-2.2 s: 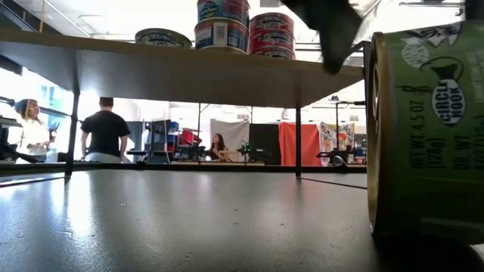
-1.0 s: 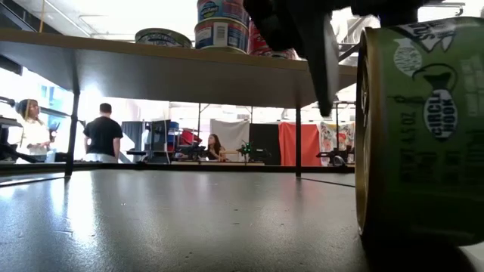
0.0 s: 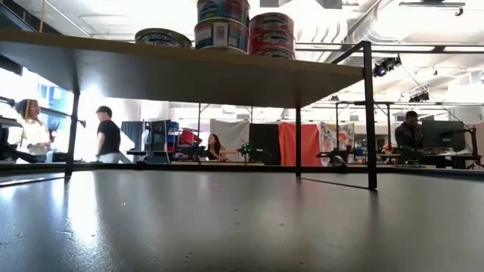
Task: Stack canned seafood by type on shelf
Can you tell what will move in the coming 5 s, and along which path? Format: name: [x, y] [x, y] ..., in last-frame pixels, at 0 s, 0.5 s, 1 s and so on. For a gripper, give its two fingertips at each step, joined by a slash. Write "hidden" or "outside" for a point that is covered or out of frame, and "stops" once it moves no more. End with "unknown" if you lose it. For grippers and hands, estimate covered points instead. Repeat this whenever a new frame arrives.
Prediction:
green tuna can: hidden hidden [92, 9] [98, 14] [97, 18] [98, 21] [98, 24] [97, 23] [98, 30] [97, 36] [97, 39]
right gripper: outside outside [95, 8]/[103, 0] [98, 16]/[107, 8] [98, 20]/[107, 13] [96, 28]/[109, 23] [91, 34]/[111, 30] [101, 17]/[113, 17] [102, 24]/[113, 24] [105, 29]/[113, 28] [102, 2]/[110, 2]

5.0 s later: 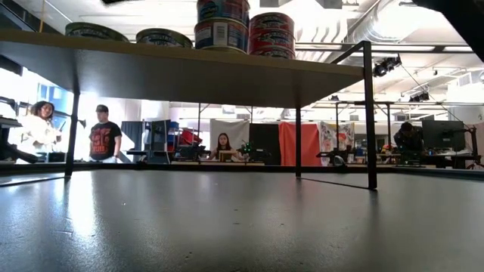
green tuna can: [97, 39] [97, 39] [97, 39] [97, 39] [97, 39] [97, 39] [115, 51] [128, 60] [135, 67] [141, 72] [153, 78]
green tuna can: [163, 44] [163, 44] [163, 44] [163, 44] [163, 44] [163, 44] [174, 52] [181, 60] [185, 66] [188, 72] [197, 77]
wooden shelf with black frame: [178, 97] [178, 97] [178, 97] [178, 97] [178, 97] [178, 97] [188, 102] [198, 106] [203, 109] [206, 113] [215, 115]
blue seafood can: [222, 36] [222, 36] [222, 36] [222, 36] [222, 36] [222, 36] [227, 44] [231, 50] [231, 57] [233, 64] [239, 68]
blue seafood can: [223, 11] [223, 11] [223, 11] [223, 11] [223, 11] [223, 11] [228, 19] [232, 25] [233, 34] [234, 42] [240, 48]
blue seafood can: hidden hidden hidden hidden hidden hidden [229, 0] [232, 3] [232, 11] [233, 20] [240, 27]
orange seafood can: hidden hidden hidden hidden hidden hidden [228, 65] [230, 69] [231, 74] [233, 80] [239, 85]
red seafood can: [271, 25] [271, 25] [271, 25] [271, 25] [271, 25] [271, 25] [276, 30] [280, 33] [279, 38] [277, 47] [282, 51]
red seafood can: [272, 42] [272, 42] [272, 42] [272, 42] [272, 42] [272, 42] [277, 45] [280, 48] [279, 54] [277, 61] [282, 65]
red seafood can: [272, 57] [272, 57] [272, 57] [272, 57] [272, 57] [272, 57] [277, 61] [280, 64] [279, 70] [276, 76] [281, 80]
left gripper: outside outside outside outside outside outside [32, 76]/[34, 71] [58, 82]/[61, 78] [77, 95]/[81, 91] [92, 105]/[96, 101] [110, 99]/[114, 96]
right gripper: [102, 2]/[110, 2] outside outside outside outside outside [399, 9]/[401, 5] [364, 59]/[367, 54] [343, 83]/[346, 78] [332, 94]/[335, 90] [328, 99]/[331, 95]

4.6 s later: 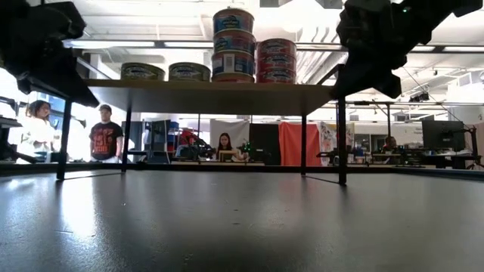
green tuna can: [142, 73] [156, 79] [165, 84] [169, 85] stops
green tuna can: [189, 73] [199, 78] [206, 84] [210, 85] stops
wooden shelf with black frame: [206, 113] [217, 116] [224, 119] [228, 120] stops
blue seafood can: [233, 65] [240, 69] [245, 75] [249, 76] stops
blue seafood can: [234, 43] [241, 49] [246, 56] [250, 57] stops
blue seafood can: [234, 22] [241, 28] [246, 37] [250, 38] stops
orange seafood can: [233, 82] [240, 85] [245, 90] [249, 91] stops
red seafood can: [277, 48] [283, 52] [285, 58] stops
red seafood can: [277, 63] [283, 66] [285, 73] stops
red seafood can: [276, 78] [282, 81] [284, 86] stops
left gripper: [95, 107]/[99, 103] [114, 98]/[118, 94] [131, 100]/[134, 96] [127, 20]/[130, 19] [121, 14]/[124, 13] [117, 31]/[119, 29] [113, 48]/[113, 45] [112, 58]/[113, 54] stops
right gripper: [330, 97]/[333, 92] [328, 100]/[331, 96] [325, 108]/[329, 108] [318, 56]/[320, 53] outside outside outside [360, 30]/[361, 27] [371, 92]/[372, 89] [377, 108]/[377, 104] [381, 68]/[382, 65]

